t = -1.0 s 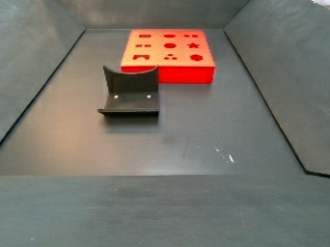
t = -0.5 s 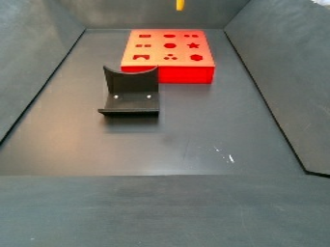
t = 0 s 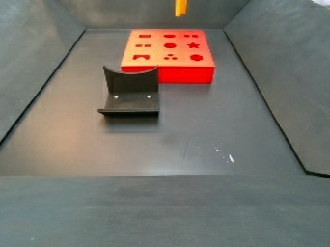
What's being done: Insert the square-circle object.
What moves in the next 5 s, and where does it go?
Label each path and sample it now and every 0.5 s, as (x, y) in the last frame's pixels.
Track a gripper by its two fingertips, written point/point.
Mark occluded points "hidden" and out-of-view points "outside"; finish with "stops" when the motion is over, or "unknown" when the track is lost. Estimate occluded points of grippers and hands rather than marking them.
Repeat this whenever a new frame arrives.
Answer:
yellow two-pronged peg: (181, 7) (181, 9) (183, 12) (190, 13) (192, 14) (195, 15) (195, 15) (193, 15) stops

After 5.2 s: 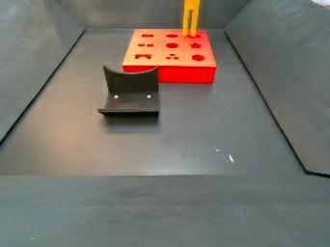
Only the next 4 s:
robot gripper: outside outside outside outside outside outside (198, 4)/(197, 2) (193, 9)/(193, 6) (191, 11)/(191, 8)

